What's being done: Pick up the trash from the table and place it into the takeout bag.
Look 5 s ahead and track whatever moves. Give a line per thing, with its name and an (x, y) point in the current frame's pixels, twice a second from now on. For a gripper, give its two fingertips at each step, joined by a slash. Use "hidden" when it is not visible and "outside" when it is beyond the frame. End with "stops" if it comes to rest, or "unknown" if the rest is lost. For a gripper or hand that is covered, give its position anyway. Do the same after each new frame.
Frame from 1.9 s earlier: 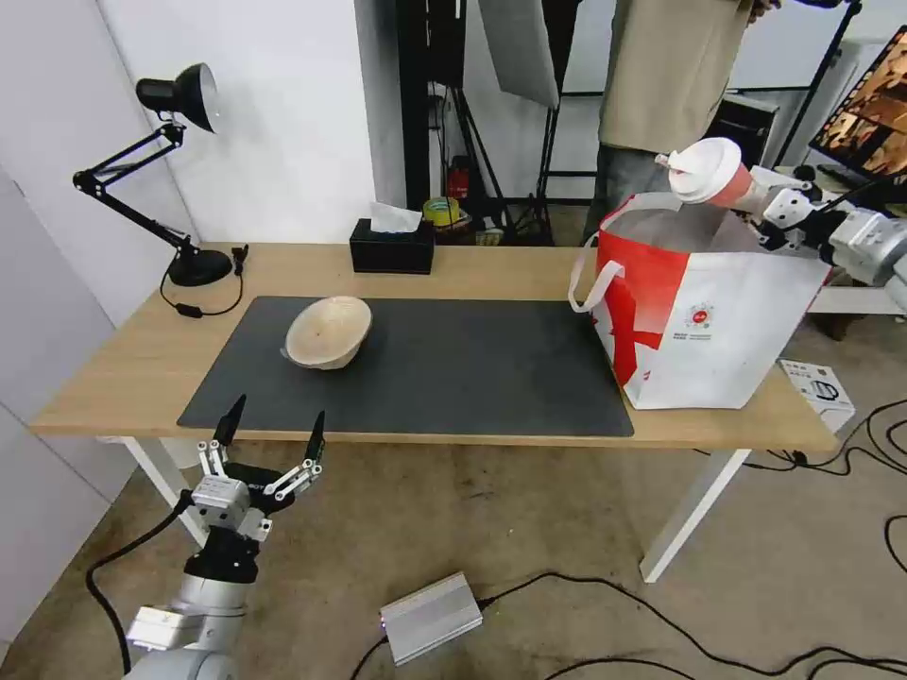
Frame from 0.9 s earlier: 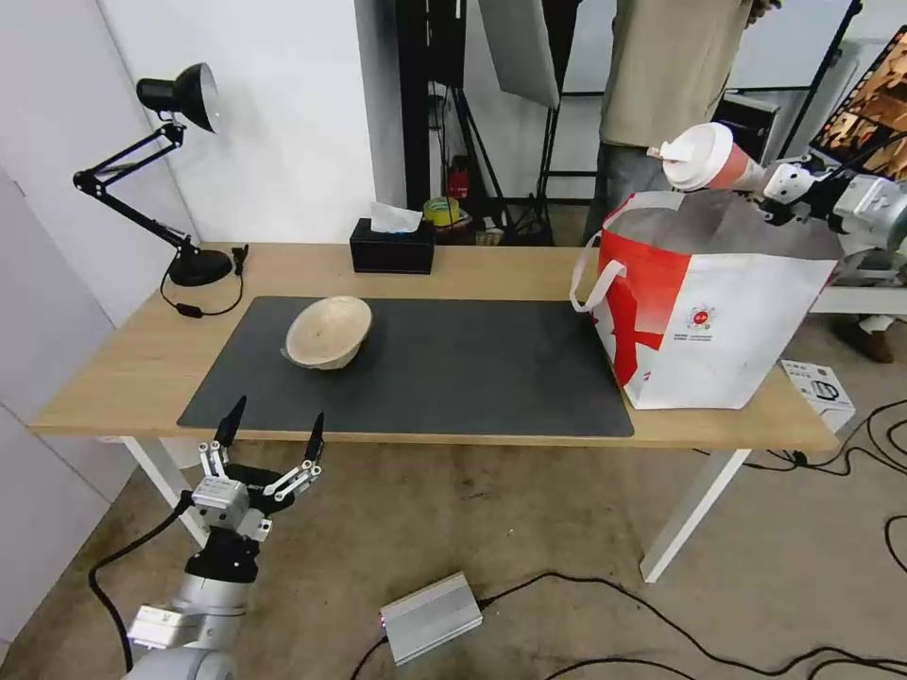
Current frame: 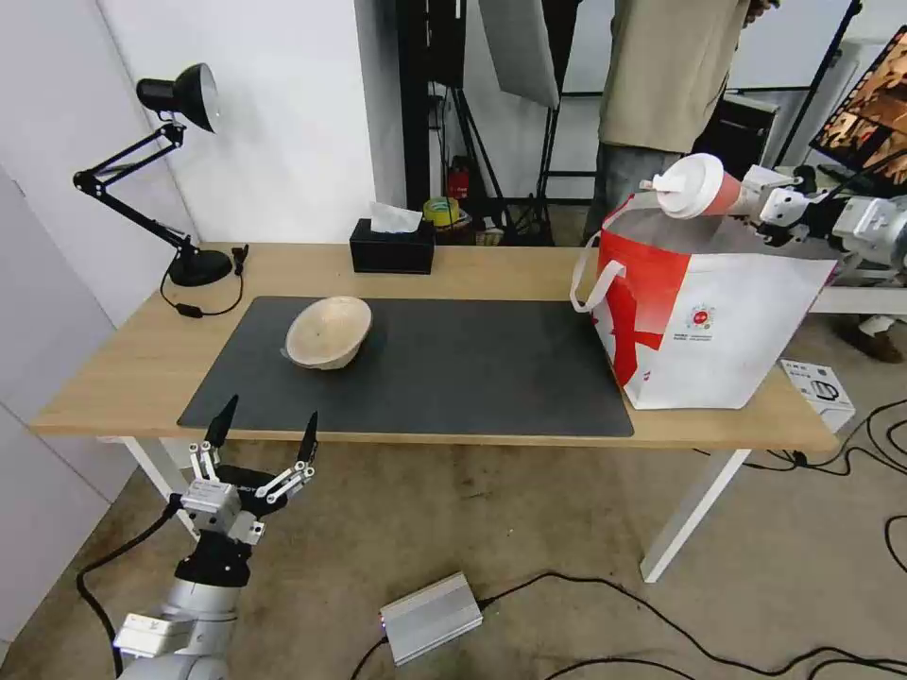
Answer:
red paper cup with white lid: (707, 190) (687, 220) hidden hidden hidden hidden hidden hidden hidden hidden hidden
robot's left gripper: (233, 402)/(316, 418) (233, 402)/(315, 418) (233, 401)/(315, 418) (232, 400)/(315, 416) (239, 397)/(321, 416) (250, 385)/(331, 406) (262, 377)/(343, 400) (258, 378)/(338, 396) (265, 378)/(343, 393) stops
robot's right gripper: (725, 198)/(721, 204) (726, 195)/(713, 222) (739, 176)/(710, 238) (748, 167)/(714, 235) (765, 144)/(719, 216) (798, 100)/(722, 174) (846, 57)/(737, 131) (806, 108)/(697, 152) (744, 200)/(650, 225) (659, 296)/(579, 317) (636, 334)/(557, 355)

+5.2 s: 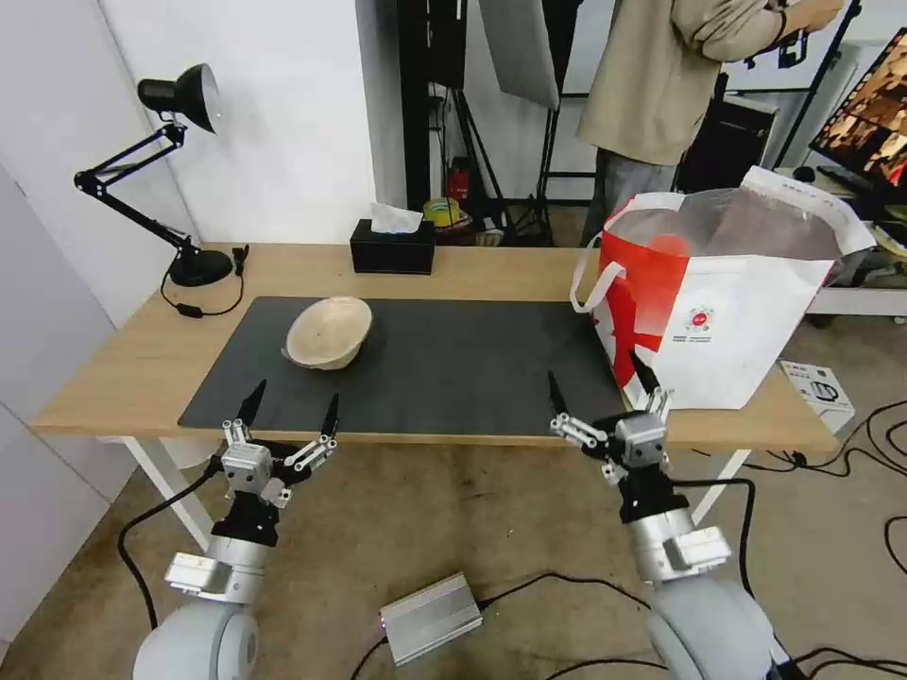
robot's left gripper: (263, 385)/(337, 398) (253, 389)/(330, 401) (246, 390)/(324, 402) (243, 391)/(321, 403) (248, 390)/(325, 404) (261, 382)/(335, 401) (268, 366)/(338, 394) (284, 345)/(345, 379) (289, 328)/(344, 367) (290, 326)/(339, 367) (306, 330)/(350, 372)
robot's right gripper: (633, 350)/(553, 371) (631, 383)/(554, 408) (635, 395)/(559, 423) stops

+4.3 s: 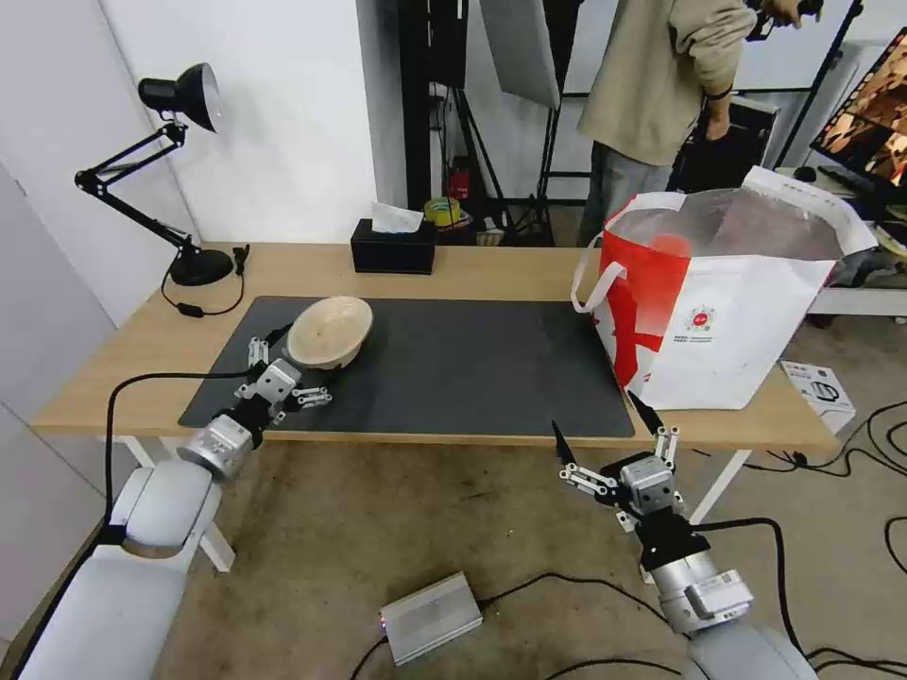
robot's left gripper: (288, 326)/(340, 367) (293, 325)/(340, 368) (317, 331)/(359, 373) (335, 333)/(374, 373) (342, 335)/(380, 375) (339, 330)/(376, 368) (325, 332)/(363, 370) (315, 333)/(355, 370) (310, 329)/(349, 365) (324, 339)/(342, 357) (333, 350)/(334, 351)

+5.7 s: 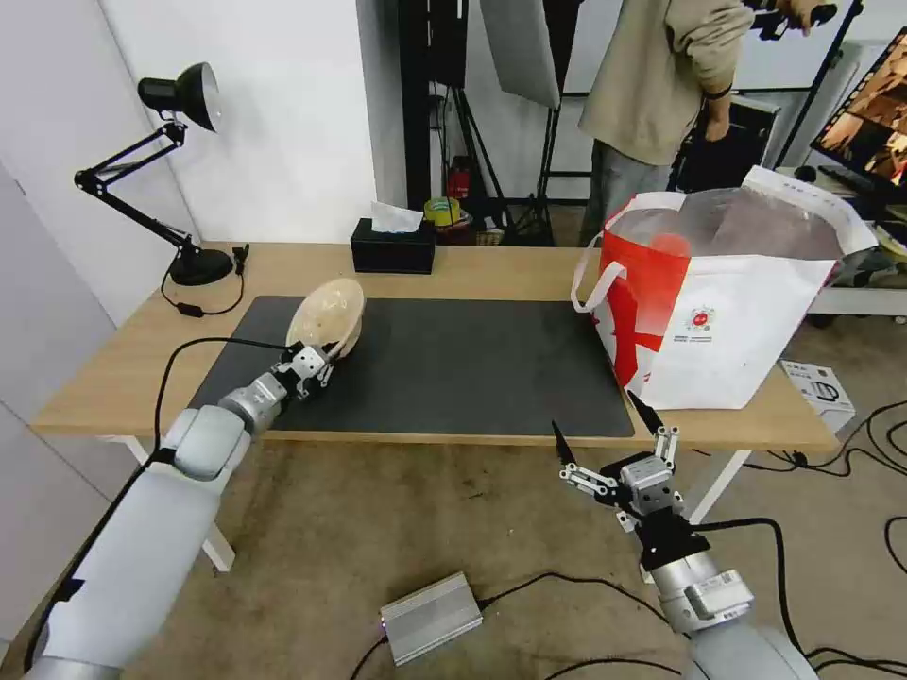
beige disposable bowl: (326, 322) (345, 289) (363, 239) (392, 190) (473, 158) (565, 139) (621, 146) (659, 154) (690, 157) (683, 174) (671, 195)
robot's left gripper: (342, 344)/(342, 344) (362, 314)/(363, 315) (366, 273)/(367, 274) (409, 217)/(410, 218) (487, 195)/(487, 196) (572, 178)/(573, 179) (621, 183)/(621, 184) (653, 196)/(653, 197) (680, 197)/(680, 198) (664, 209)/(664, 210) (650, 233)/(650, 234)

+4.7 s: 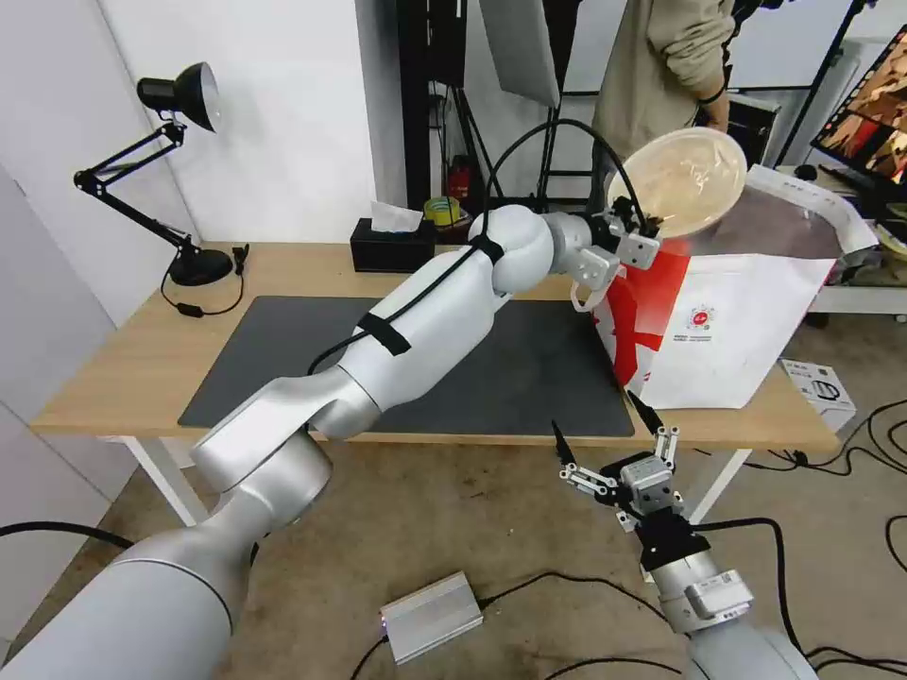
beige disposable bowl: (677, 183) (667, 204) (665, 207) (661, 212) hidden hidden hidden hidden hidden hidden hidden
robot's left gripper: (657, 222)/(657, 223) (646, 240)/(646, 240) (645, 241)/(644, 241) (653, 227)/(642, 243) (665, 212)/(631, 258) (668, 214)/(627, 268) (671, 209)/(631, 264) (680, 156)/(641, 218) (667, 106)/(644, 180) (561, 88)/(606, 145) (446, 106)/(510, 138)

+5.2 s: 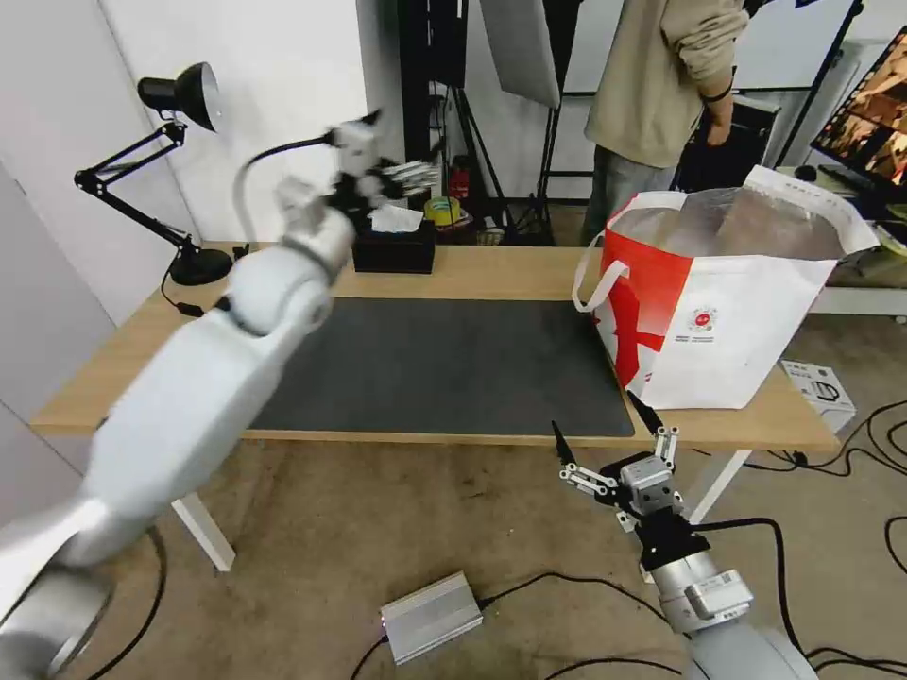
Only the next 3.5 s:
robot's left gripper: (376, 112)/(443, 139) (242, 159)/(320, 182) (163, 233)/(253, 249) (173, 304)/(265, 318) (219, 358)/(311, 373) (252, 394)/(340, 408) (269, 409)/(353, 423) (271, 419)/(354, 434)

